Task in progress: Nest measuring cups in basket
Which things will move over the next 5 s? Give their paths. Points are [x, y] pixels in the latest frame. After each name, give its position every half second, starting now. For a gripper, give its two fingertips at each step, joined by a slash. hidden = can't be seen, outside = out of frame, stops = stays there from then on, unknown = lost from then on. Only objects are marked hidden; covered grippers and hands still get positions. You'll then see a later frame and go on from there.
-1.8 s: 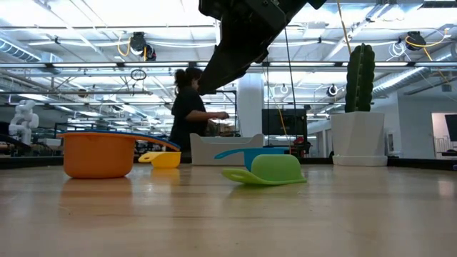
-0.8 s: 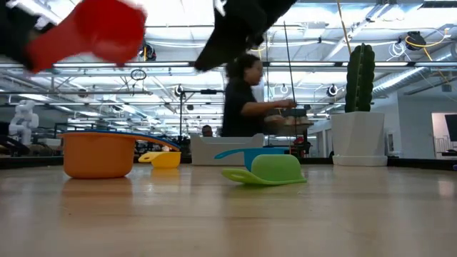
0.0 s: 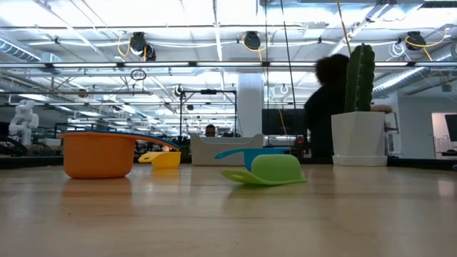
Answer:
red measuring cup: hidden hidden hidden hidden [196, 7] [186, 31] [187, 41] [192, 46] [193, 50] [182, 51] [165, 24]
robot's left gripper: outside outside outside outside outside [159, 5]/outside [184, 25]/[176, 0] [181, 20]/[175, 6] [184, 25]/[180, 16] [172, 13]/[172, 12] outside
robot's right gripper: outside outside outside outside outside [191, 53]/[191, 53] [198, 62]/[198, 62] [202, 66]/[202, 66] [203, 68]/[203, 68] [197, 61]/[198, 65] [201, 53]/[206, 67]

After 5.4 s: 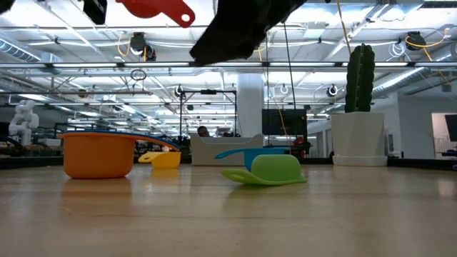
red measuring cup: [151, 3] [156, 5] [157, 7] [158, 11] [159, 14] [162, 15] [166, 16] [162, 22] [159, 28] [149, 36] [119, 49]
robot's left gripper: outside outside outside outside outside outside [141, 3]/[141, 2] [142, 7]/[142, 4] [136, 4]/outside [129, 10]/outside [133, 17]/[131, 3]
robot's right gripper: [191, 53]/[196, 62] [209, 45]/[212, 40] [213, 3]/outside [213, 11]/outside [207, 20]/outside [203, 20]/outside [200, 19]/outside [200, 13]/[200, 12] [201, 14]/[201, 14] [197, 10]/[197, 10] [170, 24]/[170, 24]

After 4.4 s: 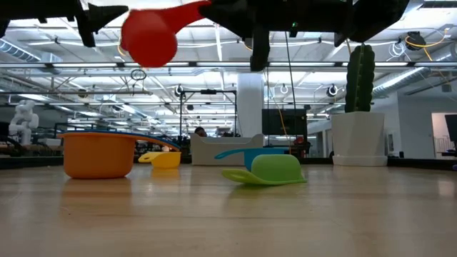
red measuring cup: [156, 34] [125, 46] [106, 61] [105, 81] [104, 98] [104, 108] [104, 118] [105, 126] [106, 138] stops
robot's left gripper: [129, 7]/outside [132, 18]/[130, 2] [134, 23]/[131, 9] [134, 23]/[132, 10] [134, 23]/[131, 10] [134, 22]/[131, 9] [134, 22]/[131, 8] [134, 20]/[130, 6] [133, 15]/[129, 0] stops
robot's right gripper: [197, 11]/[197, 11] [182, 12]/[182, 12] [158, 59]/[158, 59] [144, 69]/[144, 69] [151, 71]/[151, 71] [151, 84]/[151, 82] [154, 98]/[154, 91] [158, 105]/[157, 100] [188, 97]/[185, 94] [199, 86]/[200, 86] [164, 96]/[167, 105]

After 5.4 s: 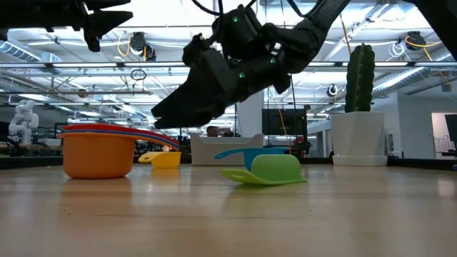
teal measuring cup: [258, 158] [258, 158] [258, 158] [258, 158] [258, 158] [258, 158] [258, 158] [259, 158] [243, 105] [224, 32] hidden
robot's left gripper: [133, 14]/[131, 0] [133, 13]/outside [133, 11]/outside [133, 10]/outside [132, 3]/outside [131, 0]/outside [131, 0]/outside outside [131, 0]/outside [141, 4]/outside outside
robot's right gripper: [151, 115]/[154, 127] [153, 138]/[155, 144] [156, 148]/[157, 149] [158, 139]/[158, 142] [208, 110]/[214, 110] [232, 121]/[239, 119] [257, 144]/[259, 140] [270, 161]/[270, 158] [255, 119]/[255, 119] [227, 16]/[227, 16] outside

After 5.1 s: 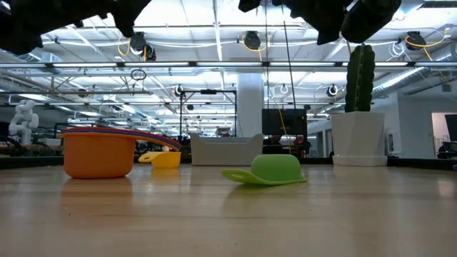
teal measuring cup: hidden hidden hidden hidden hidden [179, 1] [169, 66] [166, 85] [167, 86] [169, 85] [172, 70]
robot's left gripper: outside outside outside outside outside outside [166, 46]/[166, 46] [169, 64]/[169, 64] [172, 67]/[172, 67] [173, 66]/[173, 66] [162, 42]/[165, 41]
robot's right gripper: outside outside outside outside outside [228, 23]/[232, 33] [207, 13]/[214, 16] [173, 36]/[180, 31] [181, 51]/[184, 47] [182, 50]/[183, 50] [195, 45]/[195, 45]

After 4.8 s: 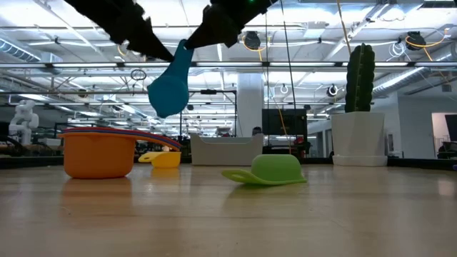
teal measuring cup: [171, 85] [175, 47] [180, 10] [181, 2] [181, 1] [183, 1] [168, 17] [158, 19] [155, 16] [153, 12] [151, 11]
robot's left gripper: [171, 58]/[174, 59] [141, 37]/[141, 34] [151, 17]/[147, 10] outside outside outside [157, 13]/[156, 13] [144, 12]/[144, 11] [135, 4]/[133, 3] outside outside
robot's right gripper: [186, 47]/[186, 47] [200, 17]/[200, 17] outside outside outside outside outside outside outside outside outside

